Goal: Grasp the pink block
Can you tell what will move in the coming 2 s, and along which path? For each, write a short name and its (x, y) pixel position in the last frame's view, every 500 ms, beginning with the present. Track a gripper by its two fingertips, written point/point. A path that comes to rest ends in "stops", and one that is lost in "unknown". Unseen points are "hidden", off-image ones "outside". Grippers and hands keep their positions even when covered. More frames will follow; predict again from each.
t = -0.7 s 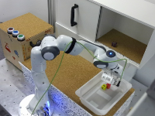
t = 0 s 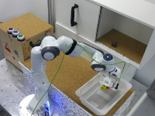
gripper: (116, 80)/(108, 77) (116, 80)/(108, 77) (116, 80)/(108, 77) (115, 81)/(107, 78) (114, 86)/(106, 81)

